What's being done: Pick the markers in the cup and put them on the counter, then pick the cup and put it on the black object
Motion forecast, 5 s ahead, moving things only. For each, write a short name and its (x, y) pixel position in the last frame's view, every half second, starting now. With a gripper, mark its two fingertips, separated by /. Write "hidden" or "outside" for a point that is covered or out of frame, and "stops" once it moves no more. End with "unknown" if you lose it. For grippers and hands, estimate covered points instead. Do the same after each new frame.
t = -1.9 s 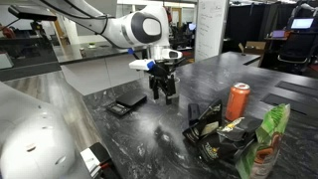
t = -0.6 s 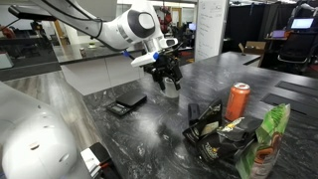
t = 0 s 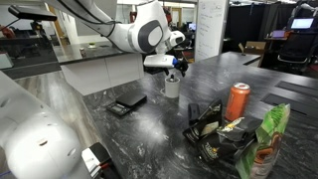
slim gray marker with black cap: (172, 85) (172, 85) (172, 85) (173, 84) (174, 84) (176, 78) (179, 69) (182, 67) (185, 88) (172, 109) (172, 113)
gripper: (184, 75)/(169, 74) (172, 74)/(157, 74) (175, 74)/(160, 74) (179, 78)/(166, 78) (176, 77)/(171, 77) (175, 75)/(173, 76) (177, 69)/(175, 69) (185, 50)/(183, 51) (191, 79)/(190, 78) (182, 104)/(181, 102) (185, 106)/(176, 101)

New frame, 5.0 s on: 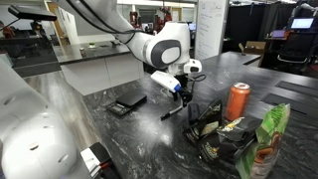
thick black and white marker: hidden (172, 85) (172, 85) (172, 85) (172, 85) (173, 84) (174, 78) (174, 69) (174, 70) (169, 93) (167, 109)
gripper: (185, 106)/(176, 101) (181, 86)/(166, 85) (174, 75)/(158, 76) (176, 73)/(160, 74) (177, 75)/(162, 77) (175, 78)/(168, 78) (173, 77)/(171, 77) (174, 67)/(171, 67) (175, 59)/(173, 59) (173, 83)/(170, 83) (170, 103)/(167, 103)

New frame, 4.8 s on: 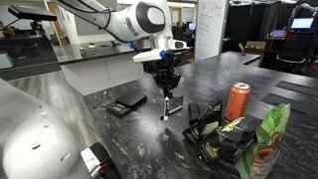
thick black and white marker: (166, 106) (168, 112) (170, 118) (175, 120) stops
gripper: (171, 97)/(168, 97) (172, 106)/(170, 105) (177, 106)/(173, 105) (182, 102)/(173, 100) (177, 76)/(161, 78) (175, 74)/(158, 78) (177, 74)/(162, 78) (176, 71)/(162, 75) (177, 70)/(164, 75) (180, 75)/(167, 79) (179, 80)/(172, 82)

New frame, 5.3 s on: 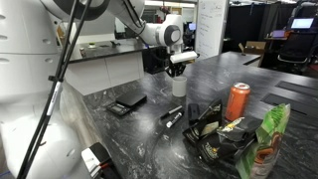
light gray cup: (179, 87) (178, 86) (172, 84) (165, 80) (159, 79) (154, 78) (150, 79) (145, 82) (140, 85) (134, 87) (130, 89)
gripper: (177, 81)/(174, 81) (177, 81)/(175, 81) (171, 79)/(169, 80) (162, 74)/(160, 74) (158, 73)/(155, 73) (156, 73)/(154, 73) (151, 74)/(149, 74) (148, 75)/(146, 75) (144, 78)/(142, 78) (140, 80)/(137, 80) (136, 82)/(134, 82)

